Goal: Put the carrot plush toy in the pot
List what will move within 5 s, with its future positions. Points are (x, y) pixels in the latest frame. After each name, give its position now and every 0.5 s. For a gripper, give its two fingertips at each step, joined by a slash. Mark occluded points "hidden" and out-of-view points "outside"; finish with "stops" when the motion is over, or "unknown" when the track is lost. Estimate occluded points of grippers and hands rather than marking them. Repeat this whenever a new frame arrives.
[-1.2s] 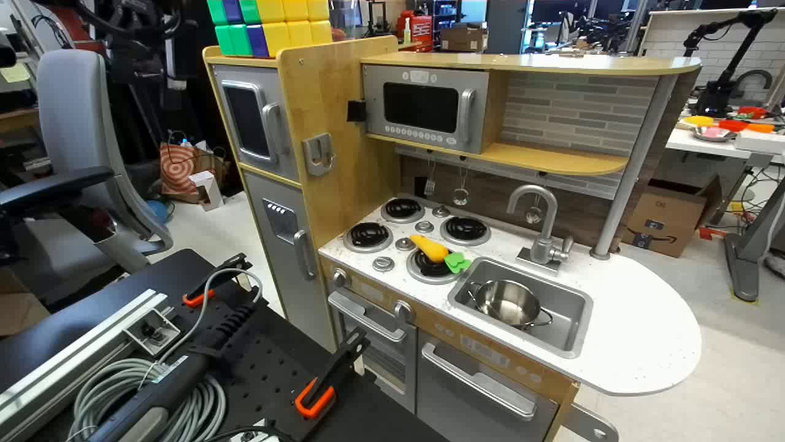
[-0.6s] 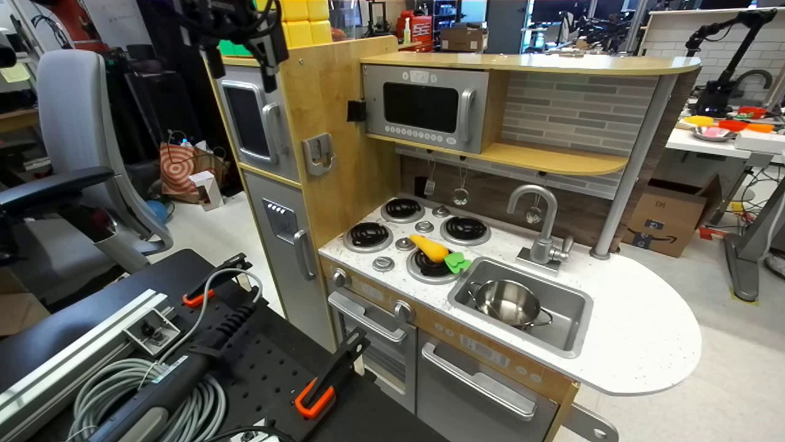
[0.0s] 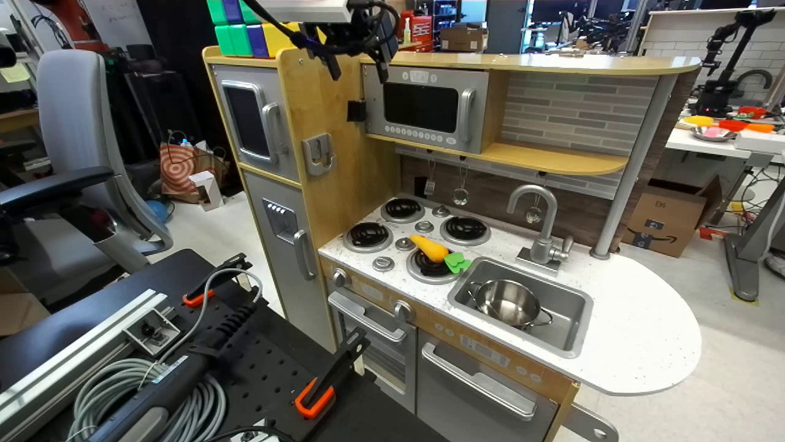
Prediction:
gripper: (384, 80)/(341, 78) (387, 87)/(345, 83) (433, 147)/(394, 145) (454, 185)/(418, 185) (462, 193)/(424, 195) (454, 188)/(415, 192) (461, 187)/(420, 193) (470, 209)/(430, 221) (466, 214)/(428, 226) (454, 237)/(417, 246) (447, 242)/(411, 252)

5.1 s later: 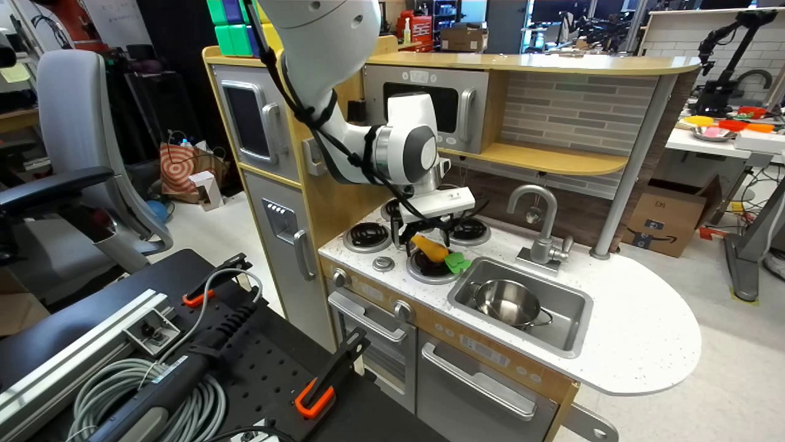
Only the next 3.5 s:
carrot plush toy: (439, 253) (439, 255) (437, 255) (465, 251) (514, 244) (507, 275) (504, 285) (505, 300)
gripper: (446, 245)/(411, 254) (443, 253)/(416, 261) (431, 257)/(416, 260) (470, 228)/(464, 229) (513, 240)/(506, 240) (509, 274)/(503, 273) (518, 283)/(506, 281) (526, 264)/(491, 260)

